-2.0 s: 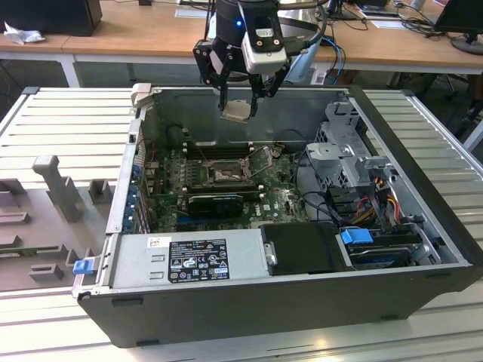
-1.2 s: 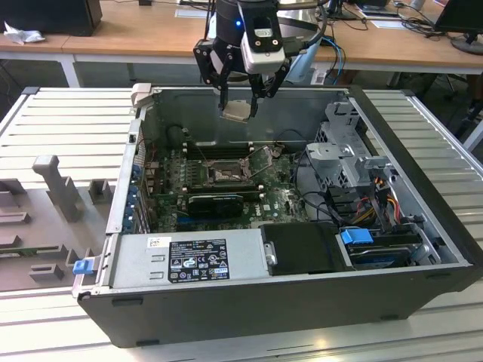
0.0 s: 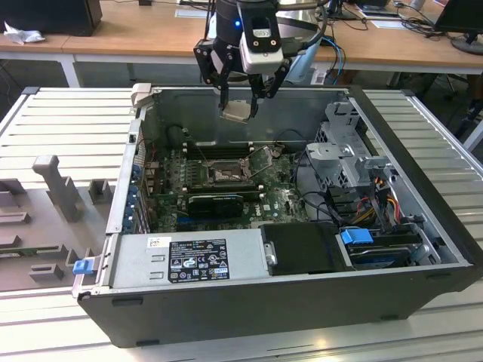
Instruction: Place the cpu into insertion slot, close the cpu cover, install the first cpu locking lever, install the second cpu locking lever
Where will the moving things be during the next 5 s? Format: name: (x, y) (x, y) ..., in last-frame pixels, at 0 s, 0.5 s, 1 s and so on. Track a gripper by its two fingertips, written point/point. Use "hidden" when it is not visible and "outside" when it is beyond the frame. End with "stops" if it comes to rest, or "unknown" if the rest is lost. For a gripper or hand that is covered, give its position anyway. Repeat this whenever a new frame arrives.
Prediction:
gripper: (251, 115)/(226, 109) (251, 115)/(226, 109) (252, 117)/(228, 109) (252, 118)/(229, 109) (252, 121)/(230, 111) (252, 124)/(230, 114) stops

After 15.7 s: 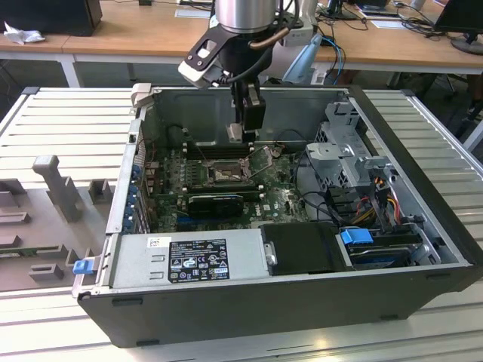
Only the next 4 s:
square silver CPU: (241, 132) (241, 134) (240, 136) (240, 137) (240, 138) (239, 142) (239, 146) (238, 149) (236, 153)
gripper: (247, 142)/(242, 126) (247, 144)/(242, 128) (247, 145)/(242, 129) (247, 146)/(242, 130) (247, 147)/(242, 131) (247, 149)/(242, 133) (245, 155)/(241, 139) (244, 159)/(241, 143) (242, 163)/(238, 147)

